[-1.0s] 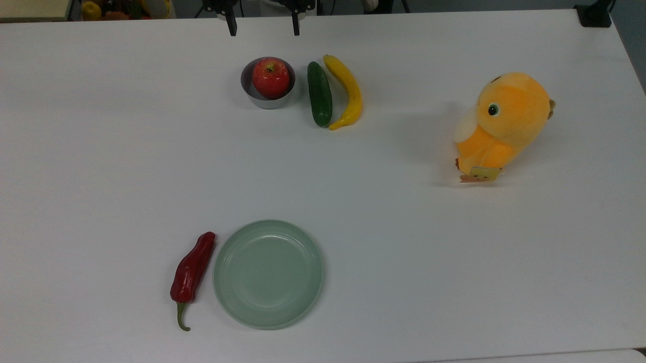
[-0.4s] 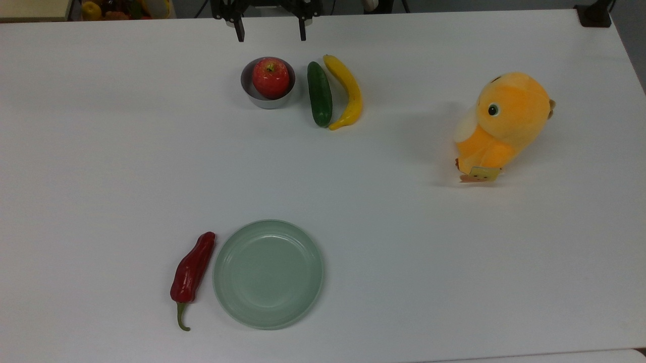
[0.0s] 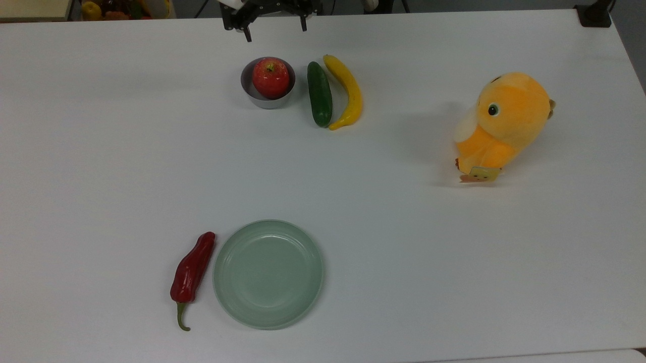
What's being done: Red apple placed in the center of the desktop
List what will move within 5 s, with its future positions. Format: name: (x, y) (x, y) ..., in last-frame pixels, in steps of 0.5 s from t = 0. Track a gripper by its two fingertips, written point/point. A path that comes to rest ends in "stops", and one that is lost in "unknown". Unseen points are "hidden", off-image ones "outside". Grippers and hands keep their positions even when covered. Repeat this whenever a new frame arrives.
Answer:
red apple: (271, 78) (271, 78) (271, 78) (271, 78) (271, 78) (269, 77) (266, 56) (265, 50) (260, 84) (262, 149) (263, 161)
robot gripper: (249, 41)/(305, 30) (246, 43)/(293, 31) (249, 68)/(291, 54) (251, 80)/(291, 66) (254, 83)/(288, 70) (252, 81)/(285, 69) (248, 60)/(284, 47) (245, 52)/(284, 40) (239, 87)/(280, 74) (244, 154)/(282, 142) (246, 166)/(283, 154)

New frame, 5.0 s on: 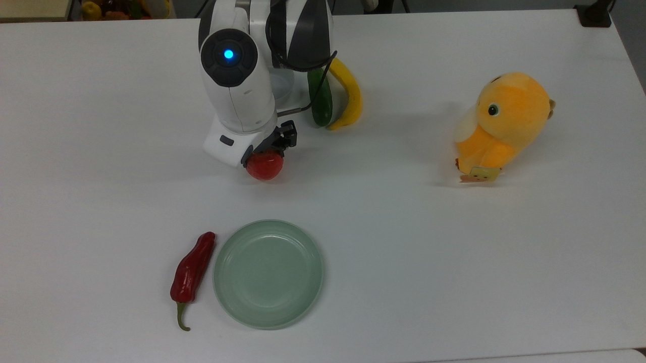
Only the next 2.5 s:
robot gripper: (246, 165)/(283, 153) (246, 169)/(282, 158) (244, 170)/(283, 159) (237, 167)/(284, 154) (222, 129)/(278, 120) (214, 28)/(277, 26)

